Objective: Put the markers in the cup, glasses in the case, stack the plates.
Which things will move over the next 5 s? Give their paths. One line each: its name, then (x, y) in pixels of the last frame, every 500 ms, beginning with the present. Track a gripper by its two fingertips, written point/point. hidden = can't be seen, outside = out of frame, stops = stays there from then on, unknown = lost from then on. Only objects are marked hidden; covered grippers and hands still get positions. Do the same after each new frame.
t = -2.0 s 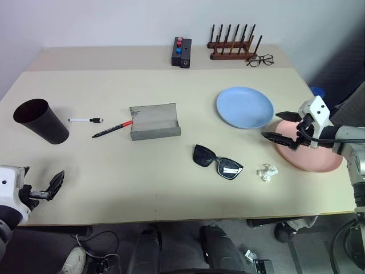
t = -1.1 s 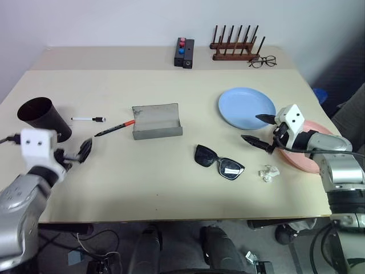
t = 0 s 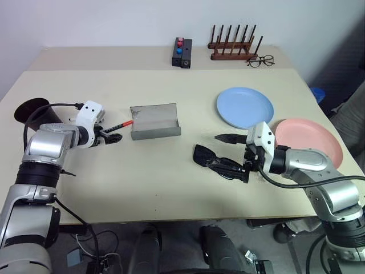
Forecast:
black marker with red cap: (113, 129) (112, 126) (84, 60) (7, 49) (5, 86) (13, 87) (52, 118) hidden (52, 118) stops
left gripper: (122, 137)/(103, 120) (112, 131)/(109, 128) (86, 72)/(82, 71) (13, 56)/(9, 54) (9, 88)/(5, 87) (23, 95)/(18, 95) (38, 96)/(8, 107) (72, 55)/(41, 60) (104, 106)/(75, 111) (104, 114)/(80, 122) (103, 114)/(83, 121)
right gripper: (206, 164)/(214, 137) (204, 169)/(212, 141) (188, 147)/(200, 118) (146, 131)/(161, 101) (137, 132)/(154, 104) (139, 133)/(155, 106) (139, 135)/(155, 108) (139, 136)/(155, 109) (144, 138)/(160, 111) (163, 159)/(171, 127) (163, 160)/(171, 128)

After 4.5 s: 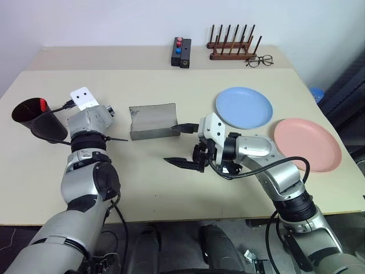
white marker with black cap: hidden hidden hidden hidden hidden hidden (64, 33) (66, 53) (100, 108) (115, 130) (106, 117)
left gripper: (104, 114)/(80, 122) (103, 114)/(83, 121) (102, 115)/(86, 120) (103, 115)/(87, 120) (102, 115)/(87, 120) (91, 102)/(87, 103) (77, 66)/(72, 67) (71, 68)/(67, 68) (100, 117)/(96, 117) (113, 135)/(109, 134) (106, 124)/(102, 123)

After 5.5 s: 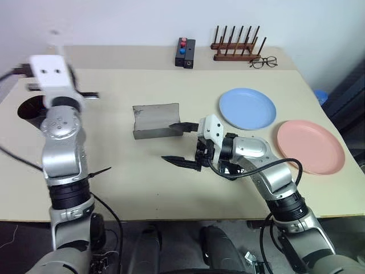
white marker with black cap: (60, 54) (17, 81) (11, 90) (12, 91) hidden hidden hidden hidden hidden hidden hidden
gray glasses case: (155, 122) (155, 122) (155, 122) (155, 122) (155, 122) (155, 122) (155, 130) (158, 147) (165, 163) stops
left gripper: (68, 64)/(63, 64) (27, 91)/(22, 93) (21, 101)/(17, 104) (26, 100)/(13, 105) (83, 106)/(59, 105) (156, 133)/(142, 117) (152, 153)/(146, 141) (151, 169)/(147, 162) (155, 183)/(153, 180) (155, 183)/(155, 163) (154, 165)/(147, 147)
right gripper: (161, 156)/(169, 126) (155, 147)/(164, 116) (154, 146)/(163, 115) (154, 147)/(163, 115) (163, 152)/(171, 121) (180, 162)/(185, 131) (190, 167)/(196, 137) (201, 168)/(207, 138) (212, 168)/(217, 141) (214, 170)/(221, 144) (213, 168)/(221, 150)

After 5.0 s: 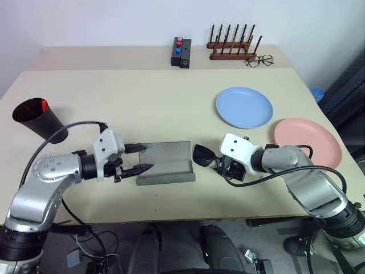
black sunglasses: (218, 162) (219, 161) (221, 155) (222, 155) (222, 155) (216, 150) (190, 137) (172, 152) (175, 160) (171, 166) (169, 167)
left gripper: (154, 165)/(147, 147) (157, 169)/(149, 151) (162, 170)/(154, 152) (161, 169)/(152, 151) (160, 166)/(150, 149) (149, 164)/(139, 148) (127, 156)/(116, 142) (124, 157)/(111, 144) (125, 158)/(113, 143) (126, 155)/(113, 141) (142, 136)/(139, 132)
right gripper: (213, 168)/(221, 150) (212, 165)/(218, 150) (214, 159)/(216, 152) (214, 158)/(215, 153) (213, 158)/(215, 152) (209, 152)/(211, 147) (187, 137)/(189, 131) (170, 151)/(171, 146) (172, 159)/(174, 154) (173, 160)/(176, 142) (188, 161)/(188, 143)

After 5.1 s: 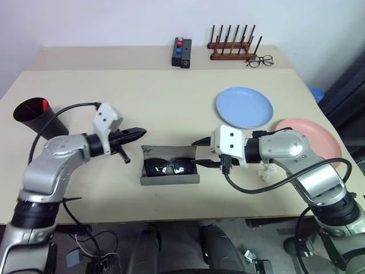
gray glasses case: (169, 166) (169, 171) (169, 176) (170, 178) stops
blue plate: (245, 107) (245, 107) (245, 107) (245, 107) (246, 106) (258, 100) (304, 110) (313, 145) (310, 143) stops
crumpled white paper: (267, 172) (267, 172) (267, 172) (267, 172) (267, 172) (267, 172) (267, 172) (267, 172) (267, 172) (273, 164) (301, 144)
left gripper: (147, 132)/(145, 130) (161, 155)/(160, 152) (159, 154)/(158, 151) (159, 145)/(157, 143) (160, 138)/(159, 136) (168, 139)/(166, 137) (170, 135)/(169, 133) (174, 136)/(173, 133) (176, 146)/(175, 144) (172, 153)/(171, 151) (162, 151)/(161, 148)
right gripper: (191, 161)/(191, 144) (200, 162)/(202, 144) (211, 155)/(215, 138) (223, 146)/(229, 130) (234, 137)/(240, 123) (248, 128)/(251, 121) (296, 138)/(299, 130) (296, 173)/(302, 159) (266, 178)/(271, 162) (273, 167)/(275, 162) (301, 150)/(303, 144)

